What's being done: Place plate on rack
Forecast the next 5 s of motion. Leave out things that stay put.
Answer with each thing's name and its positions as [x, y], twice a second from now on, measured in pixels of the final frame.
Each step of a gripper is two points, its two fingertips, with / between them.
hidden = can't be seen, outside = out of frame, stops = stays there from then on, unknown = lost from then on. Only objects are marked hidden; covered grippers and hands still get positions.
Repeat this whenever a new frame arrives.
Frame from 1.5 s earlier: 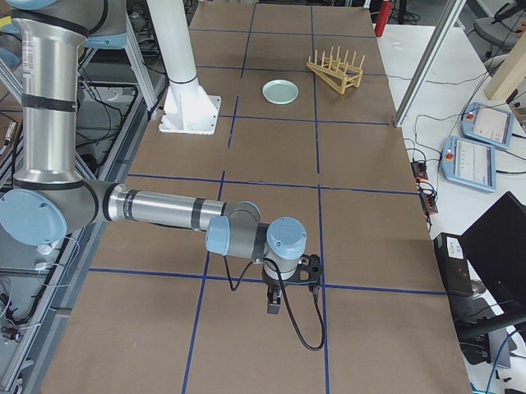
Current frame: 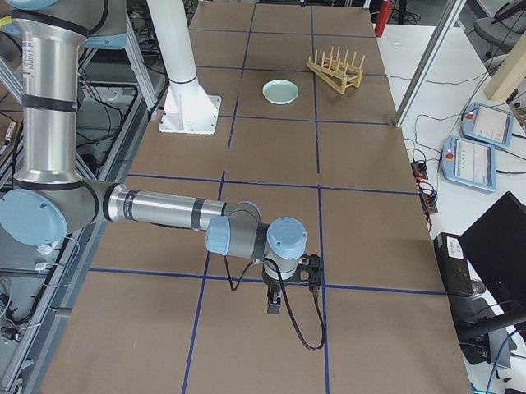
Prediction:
pale green plate: [280, 92] [280, 92] [280, 92] [280, 92] [280, 92] [280, 92] [280, 92] [280, 92] [279, 92] [279, 81] [289, 53]
robot's left gripper: [303, 5]/[301, 12] [299, 30]/[299, 39] [293, 60]/[294, 71] [288, 84]/[290, 96] [283, 95]/[285, 107] [280, 98]/[281, 110] [278, 101]/[279, 110] [277, 105]/[277, 110] [277, 107]/[277, 107] [276, 96]/[276, 96] [292, 59]/[292, 59]

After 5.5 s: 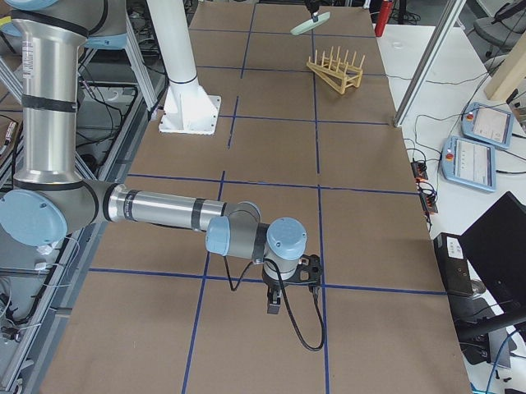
pale green plate: [311, 23] [315, 21] [319, 20] [330, 22] [345, 27] [352, 30] [355, 32] [359, 34] [359, 37] [359, 40] [357, 44]
robot's left gripper: [316, 23]/[316, 23] [317, 12]/[317, 12] [320, 7]/[320, 6] [331, 12]/[331, 11] [344, 19]/[345, 18] [354, 19]/[354, 19] [355, 24]/[355, 24] [357, 29]/[357, 28] [357, 31]/[357, 31] [357, 34]/[357, 34] [355, 38]/[355, 38]

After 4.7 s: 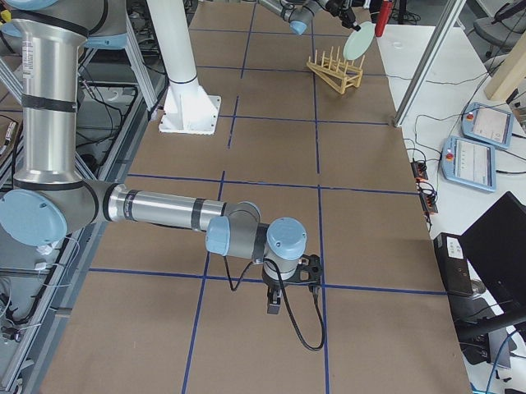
pale green plate: [359, 41] [355, 46] [352, 49] [352, 51] [352, 55] stops
robot's left gripper: [357, 36]/[357, 36] [353, 40]/[353, 40] [350, 43]/[351, 43] [350, 46]/[350, 46] [350, 48]/[351, 48] [348, 50]/[351, 45] [349, 46]/[351, 41] [343, 29]/[344, 28] [329, 13]/[327, 16] [320, 8]/[317, 16] [313, 6]/[309, 15]

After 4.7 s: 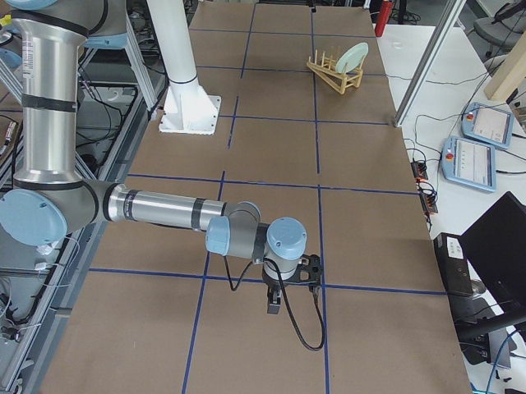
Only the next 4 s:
robot's left gripper: [316, 7]/[312, 16] [309, 6]/[306, 14] [298, 1]/[297, 7] outside stops

